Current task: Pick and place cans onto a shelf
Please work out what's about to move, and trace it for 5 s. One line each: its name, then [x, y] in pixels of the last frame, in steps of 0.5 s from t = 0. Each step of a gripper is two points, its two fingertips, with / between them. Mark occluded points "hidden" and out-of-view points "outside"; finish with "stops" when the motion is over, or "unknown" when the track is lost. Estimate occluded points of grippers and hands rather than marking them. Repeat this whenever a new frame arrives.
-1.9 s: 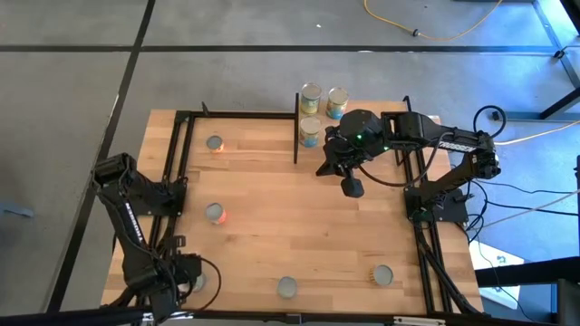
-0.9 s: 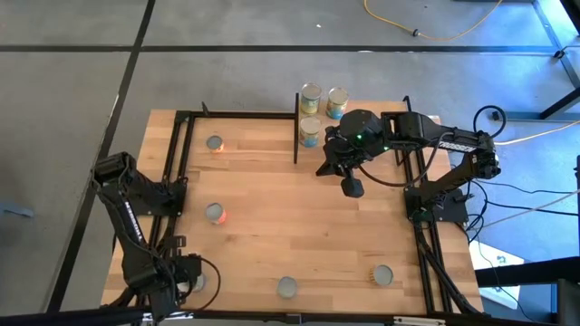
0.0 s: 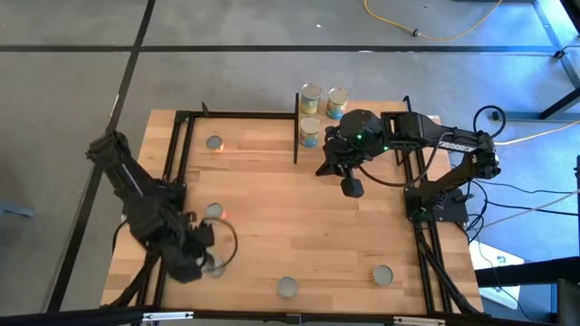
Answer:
can with purple-blue label: [215, 266] [237, 227] [254, 207] [263, 208] stops
robot's left gripper: [204, 252]/[204, 252] [225, 211]/[225, 211] [251, 189]/[251, 189] [258, 197]/[258, 197] [258, 196]/[258, 197] [257, 197]/[258, 199] [258, 190]/[258, 193] [246, 166]/[247, 169] [222, 165]/[223, 168] [205, 175]/[206, 178] [201, 183]/[202, 186]
robot's right gripper: [317, 175]/[316, 175] [315, 174]/[315, 174] [315, 174]/[315, 174] [315, 174]/[315, 174] [315, 174]/[315, 174] [315, 174]/[315, 174] [314, 174]/[314, 174] [314, 174]/[314, 174] [305, 182]/[305, 182] [280, 198]/[280, 198] [271, 208]/[271, 205]

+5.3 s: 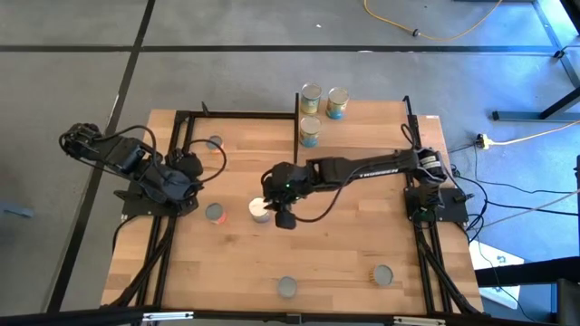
robot's right gripper: [264, 208]/[264, 202] [260, 202]/[262, 196] [260, 201]/[262, 196] [262, 200]/[264, 194] [261, 200]/[263, 195] [261, 197]/[263, 194] [263, 195]/[264, 195] [263, 196]/[263, 196] [258, 195]/[258, 195] [261, 193]/[261, 193] [262, 191]/[262, 191]

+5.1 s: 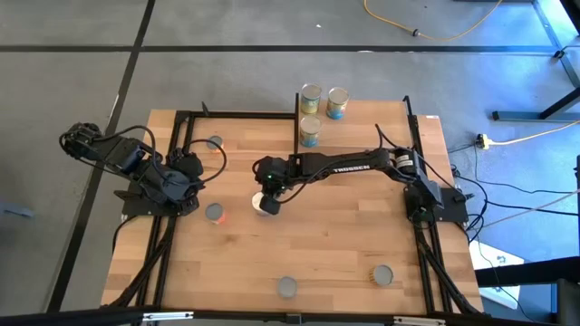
can with purple-blue label: [262, 205] [262, 206] [263, 207] [263, 207] [263, 208] [261, 208] [260, 209] [264, 206] [268, 201] [273, 194] [291, 182]
robot's right gripper: [262, 191]/[263, 191] [262, 195]/[263, 192] [264, 188]/[265, 184] [264, 194]/[265, 191] [266, 198]/[267, 195] [264, 199]/[265, 196] [263, 200]/[263, 197] [263, 197]/[263, 196] [269, 191]/[269, 191] [273, 186]/[273, 186] [292, 169]/[292, 169]

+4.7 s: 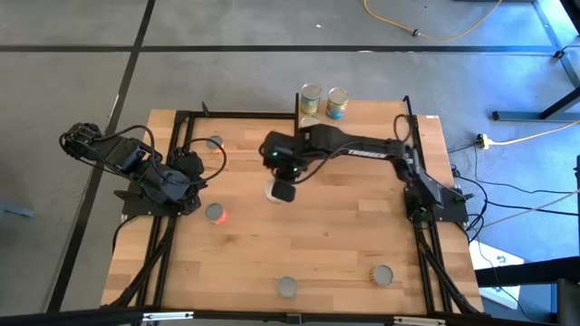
can with purple-blue label: [275, 191] [302, 176] [320, 150] [328, 139] [337, 127] stops
robot's left gripper: [206, 183]/[207, 186] [206, 183]/[207, 186] [206, 183]/[207, 186] [207, 182]/[208, 185] [207, 182]/[208, 184] [207, 179]/[208, 182] [207, 179]/[208, 182] [207, 179]/[208, 182] [207, 179]/[208, 182] [205, 185]/[206, 188] [206, 201]/[206, 201]
robot's right gripper: [277, 180]/[277, 180] [307, 164]/[307, 164] [327, 139]/[327, 139] [335, 119]/[335, 119] [344, 106]/[344, 106] [342, 117]/[342, 117] [341, 119]/[341, 119] [341, 117]/[343, 116] [340, 111]/[341, 109] [326, 113]/[326, 113] [325, 127]/[325, 126]

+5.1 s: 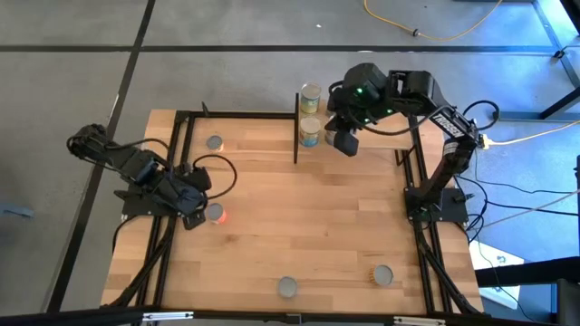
robot's left gripper: [206, 202]/[207, 204] [209, 211]/[211, 213] [215, 214]/[218, 216] [222, 211]/[224, 212] [216, 213]/[219, 215] [218, 212]/[221, 214] [216, 214]/[219, 215] [214, 213]/[216, 214] [221, 215]/[221, 215] [242, 218]/[242, 218] [269, 201]/[269, 201]
robot's right gripper: [325, 130]/[326, 129] [325, 137]/[325, 137] [328, 154]/[328, 153] stops

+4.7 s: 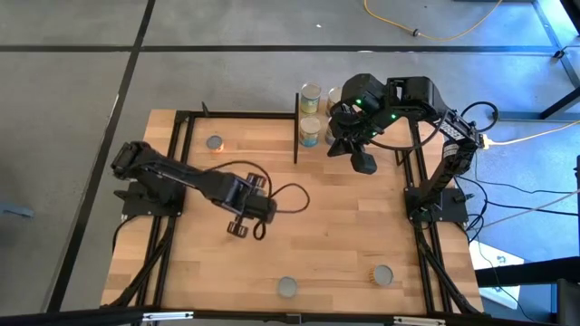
robot's left gripper: [256, 207]/[256, 207] [274, 207]/[274, 207] [277, 219]/[277, 219] [277, 225]/[277, 226] [285, 224]/[285, 226] [288, 221]/[287, 223] [289, 217]/[288, 219] [278, 202]/[278, 202] [246, 182]/[246, 182] [215, 187]/[215, 187] [207, 195]/[207, 195]
robot's right gripper: [329, 157]/[329, 156] [329, 157]/[329, 156] [329, 157]/[329, 156] [329, 157]/[329, 156] [329, 157]/[329, 156] [329, 157]/[329, 156] [329, 157]/[329, 156] [331, 167]/[331, 167] [316, 188]/[316, 187] [297, 211]/[297, 210] [291, 227]/[289, 222]

